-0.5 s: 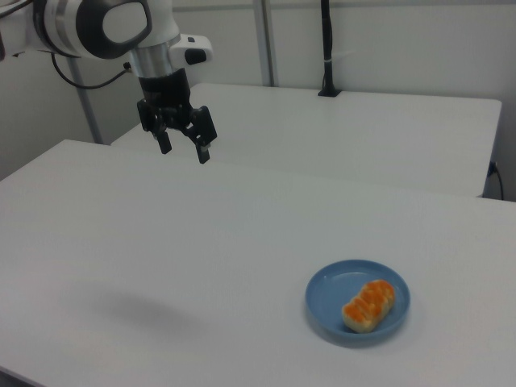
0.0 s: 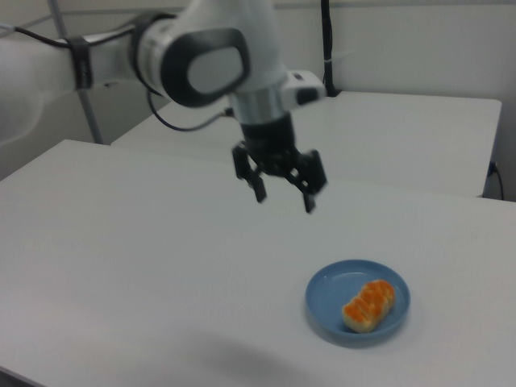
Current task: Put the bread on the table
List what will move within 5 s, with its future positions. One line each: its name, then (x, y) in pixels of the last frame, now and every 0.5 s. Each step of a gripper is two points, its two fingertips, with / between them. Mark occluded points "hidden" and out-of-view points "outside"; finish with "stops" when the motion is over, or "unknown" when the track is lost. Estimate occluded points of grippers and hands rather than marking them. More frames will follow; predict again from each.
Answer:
orange-topped bread roll: (368, 306) (368, 306) (368, 306) (368, 306) (368, 306) (369, 302) (370, 297) (275, 223) (215, 210) (173, 222) (159, 229)
gripper: (307, 207)/(263, 199) (308, 209)/(264, 201) (333, 238)/(289, 227) (364, 275)/(324, 258) (377, 297)/(339, 280) (379, 313)/(341, 296) (372, 315)/(355, 307) (281, 232)/(274, 230) (174, 208)/(167, 207) (157, 230)/(150, 229) (163, 248)/(155, 247)

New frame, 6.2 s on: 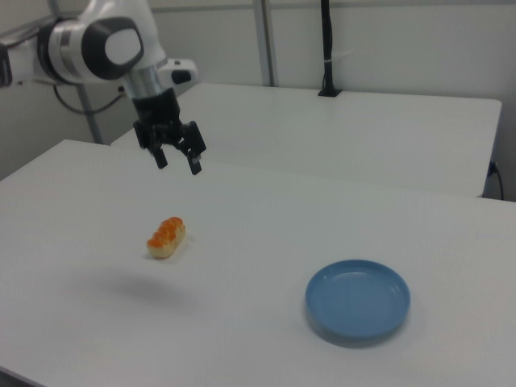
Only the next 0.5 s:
gripper: (196, 173)/(165, 168) (204, 156)/(168, 148)

